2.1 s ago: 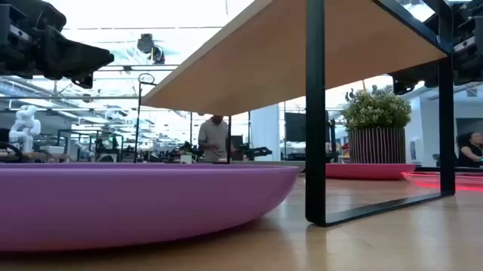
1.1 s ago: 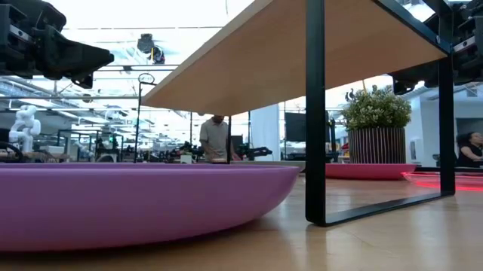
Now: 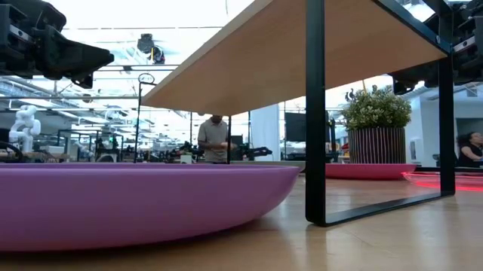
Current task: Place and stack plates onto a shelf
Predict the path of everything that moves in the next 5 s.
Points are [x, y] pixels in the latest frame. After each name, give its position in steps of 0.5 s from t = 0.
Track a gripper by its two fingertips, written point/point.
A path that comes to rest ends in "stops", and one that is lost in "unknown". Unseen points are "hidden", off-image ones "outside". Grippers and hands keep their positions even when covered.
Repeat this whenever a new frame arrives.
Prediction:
robot's left gripper: [112, 57]/[107, 53] [112, 57]/[107, 54] [112, 57]/[107, 53] [112, 57]/[107, 53] [112, 57]/[107, 53] [112, 57]/[107, 53] [112, 57]/[107, 54] [112, 57]/[107, 54] [112, 57]/[107, 53] [112, 57]/[107, 53] [111, 28]/[106, 23]
robot's right gripper: [379, 78]/[379, 78] [379, 78]/[379, 78] [379, 78]/[379, 78] [379, 78]/[379, 78] [379, 78]/[379, 78] [375, 66]/[375, 66] [370, 40]/[370, 40] outside outside outside outside

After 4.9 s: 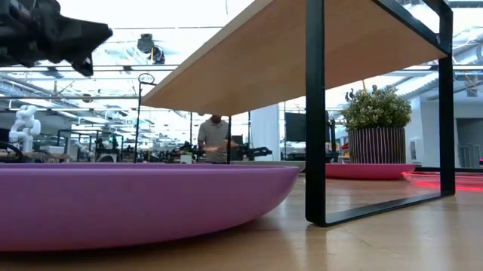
pink plate: [365, 171] [365, 171] [365, 171] [365, 171] [365, 171] [365, 171] [365, 171] [365, 171] [367, 166] [367, 161] [360, 164]
robot's left gripper: [110, 28]/[106, 23] [116, 13]/[115, 12] outside outside outside [161, 0]/outside [164, 7]/[164, 7] [164, 7]/[164, 7] [165, 3]/[165, 3] outside outside
robot's right gripper: outside outside [333, 26]/[333, 26] [366, 101]/[366, 101] [377, 122]/[377, 122] [379, 132]/[379, 132] [393, 142]/[399, 142] [391, 153]/[406, 152] [401, 168]/[414, 165] [404, 175]/[410, 174] [390, 162]/[390, 162]

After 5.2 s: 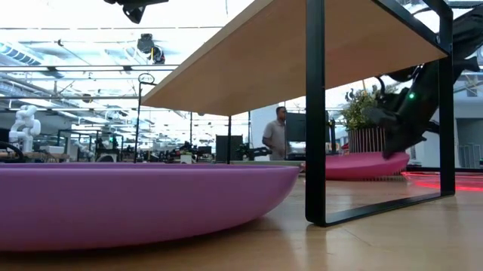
pink plate: [358, 166] [346, 144] [332, 113] [312, 83] [289, 58] [264, 49] [242, 58] [239, 57] [237, 58] [235, 59] [232, 63]
robot's right gripper: [385, 154]/[385, 154] [378, 141]/[378, 141] [357, 110]/[357, 110] [346, 88]/[346, 88] [316, 66]/[316, 66] [286, 75]/[286, 75] [262, 89]/[262, 89] [261, 97]/[261, 97] [260, 96]/[260, 96] [258, 92]/[258, 92] [257, 90]/[259, 92]

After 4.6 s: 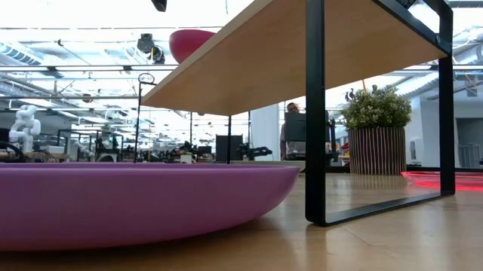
pink plate: [234, 59] [232, 64] [230, 68] [230, 68] [230, 68] [227, 68] [221, 69] stops
robot's right gripper: [258, 91]/[258, 92] [257, 90]/[260, 92] [253, 80]/[259, 86] [281, 31]/[284, 41] [292, 61]/[292, 63] [282, 73]/[282, 73] [273, 79]/[273, 79] [289, 25]/[289, 26] outside outside outside

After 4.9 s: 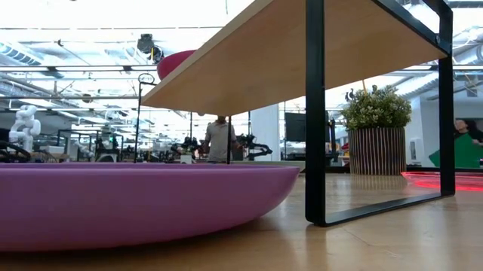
purple plate: [117, 204] [117, 204] [117, 204] [117, 204] [117, 204] [117, 204] [117, 204] [117, 204] [118, 204] [120, 204] [134, 198]

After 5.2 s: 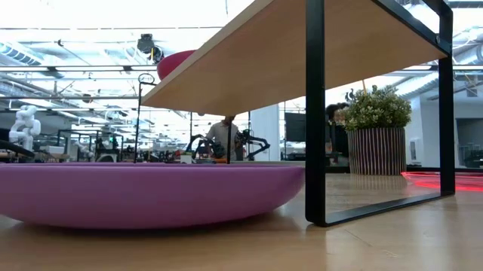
purple plate: [143, 194] [152, 193] [160, 191] stops
robot's left gripper: outside outside outside outside outside [236, 6]/[236, 6] [255, 19]/[255, 19] [257, 18]/[257, 18] [256, 17]/[255, 17] [259, 18]/[256, 20] [262, 20]/[256, 23]

